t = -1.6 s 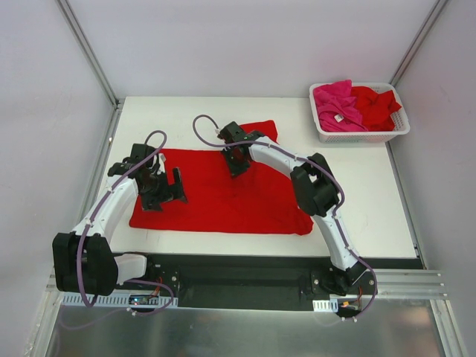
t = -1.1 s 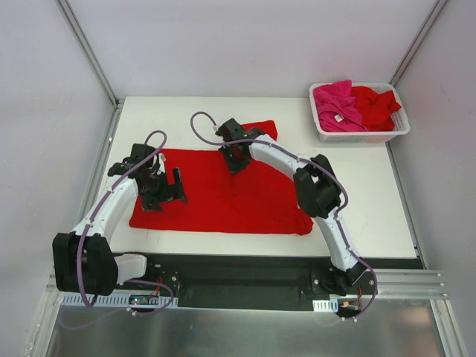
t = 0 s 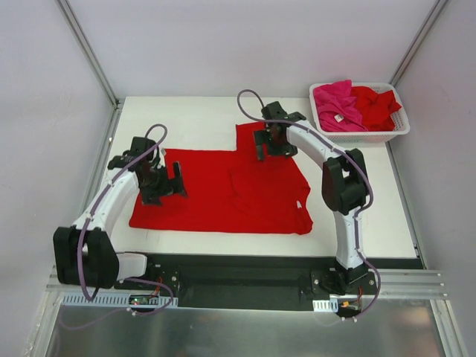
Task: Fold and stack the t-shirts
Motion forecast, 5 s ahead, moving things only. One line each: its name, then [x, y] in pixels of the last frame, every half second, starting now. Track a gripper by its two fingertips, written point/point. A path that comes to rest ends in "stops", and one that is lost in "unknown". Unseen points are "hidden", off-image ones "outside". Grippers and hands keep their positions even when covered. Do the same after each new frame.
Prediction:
red t-shirt: [227, 188] [227, 188] [227, 188] [227, 188] [227, 190] [228, 194] [229, 200] [229, 204] stops
robot's left gripper: [162, 203]/[187, 195] [169, 174]/[192, 172] [158, 172]/[181, 177] [159, 181]/[182, 186] [161, 185]/[184, 190] [162, 192]/[186, 197] [165, 195]/[188, 201] [162, 198]/[186, 204] [163, 193]/[186, 199] [161, 198]/[185, 203] [157, 199]/[181, 204]
robot's right gripper: [262, 161]/[284, 158] [262, 182]/[284, 178] [253, 192]/[273, 184] [254, 195]/[274, 186] [254, 199]/[274, 190] [256, 211]/[276, 202] [259, 220]/[279, 210] [261, 226]/[281, 215] [261, 216]/[282, 205] [263, 185]/[287, 176] [265, 175]/[289, 167]

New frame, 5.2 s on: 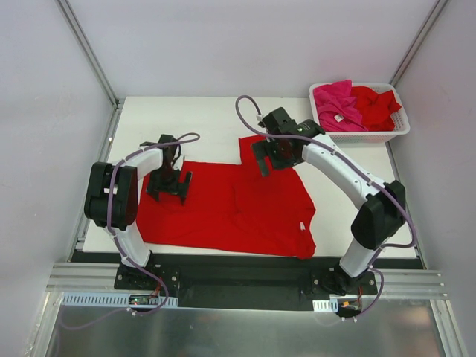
robot's left gripper: [156, 200]/[180, 204] [153, 180]/[179, 183] [166, 170]/[192, 169] [170, 180]/[195, 178] [172, 183]/[197, 182] [173, 189]/[198, 188] stops
robot's right gripper: [265, 174]/[289, 165] [264, 164]/[288, 156] [254, 153]/[275, 151] [246, 153]/[266, 152] [249, 149]/[269, 147] [258, 135]/[278, 133] [263, 135]/[283, 132] [263, 133]/[283, 131] [260, 133]/[279, 133] [263, 133]/[276, 133] [269, 133]/[271, 133]

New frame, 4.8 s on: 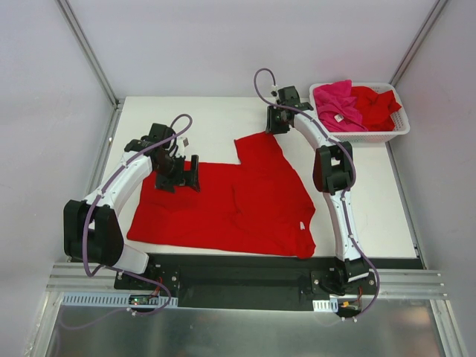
robot's left gripper: [176, 191]/[199, 190] [173, 187]/[197, 187] [151, 170]/[176, 167] [143, 163]/[167, 160] [133, 157]/[155, 155] [138, 160]/[158, 158] [141, 156]/[157, 155] [145, 158]/[154, 157] [145, 158]/[154, 157] stops

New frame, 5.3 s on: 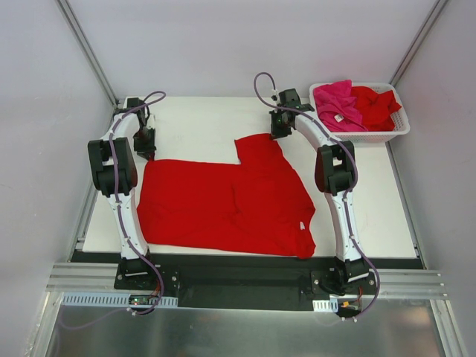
red t-shirt: [228, 205] [228, 205] [228, 205] [228, 203] [228, 200] [227, 192] [226, 185] [225, 180] stops
robot's left gripper: [151, 159]/[154, 159] [152, 159]/[153, 159] [153, 160]/[153, 159] [152, 152]/[152, 152] [151, 151]/[151, 151] [146, 149]/[147, 149] [144, 141]/[145, 141] [143, 143]/[144, 143] [142, 142]/[143, 142] [142, 146]/[143, 146] [144, 148]/[145, 148]
robot's right gripper: [272, 138]/[272, 138] [272, 138]/[272, 138] [271, 137]/[271, 137] [271, 124]/[271, 124] [271, 118]/[271, 118] [272, 107]/[272, 107] [272, 102]/[272, 102] [270, 94]/[270, 94] [269, 92]/[269, 92] [266, 96]/[266, 96] [265, 94]/[265, 94]

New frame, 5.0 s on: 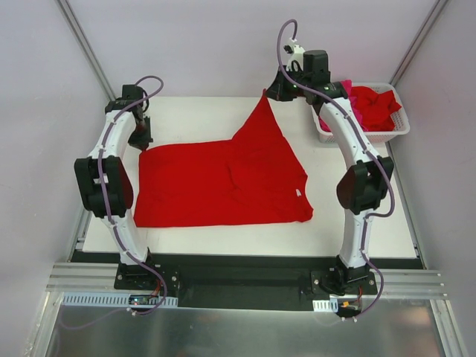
red t-shirt: [225, 178] [224, 180] [224, 181] [223, 182] [224, 183] [224, 185] [224, 187] [223, 189] [222, 190] stops
robot's left gripper: [144, 149]/[145, 149] [138, 152]/[139, 152] [132, 157]/[133, 157] [130, 150]/[130, 150] [134, 151]/[135, 151] [134, 150]/[135, 150] [137, 151]/[137, 151] [136, 154]/[137, 154] [135, 158]/[135, 158] [133, 161]/[133, 161] [132, 165]/[133, 165]
robot's right gripper: [265, 94]/[265, 94] [270, 104]/[270, 104] [280, 112]/[280, 112] [286, 114]/[286, 114] [289, 121]/[289, 121] [291, 127]/[291, 127] [294, 134]/[294, 134] [296, 146]/[296, 146] [294, 148]/[294, 148] [293, 148]/[293, 148] [292, 152]/[292, 152]

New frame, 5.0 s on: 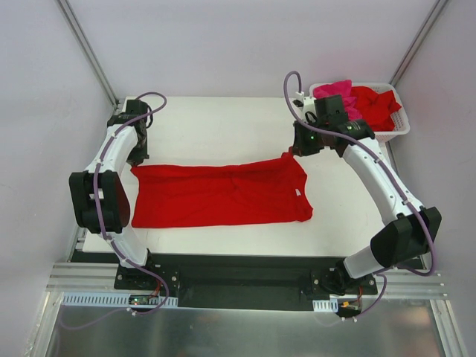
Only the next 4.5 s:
robot's left gripper: [132, 165]/[133, 165] [132, 169]/[132, 169] [132, 175]/[133, 175] [134, 177]/[135, 177] [135, 178]/[136, 178] [121, 177]/[148, 179] [126, 176]/[153, 179] [154, 180]/[180, 188] [161, 192]/[187, 197] [162, 192]/[188, 196]
robot's right gripper: [292, 152]/[292, 152] [292, 160]/[292, 160] [292, 160]/[292, 160] [292, 164]/[292, 164] [293, 165]/[293, 165] [294, 166]/[295, 166] [287, 169]/[301, 165] [282, 177]/[302, 172] [277, 177]/[287, 174] [269, 177]/[279, 174]

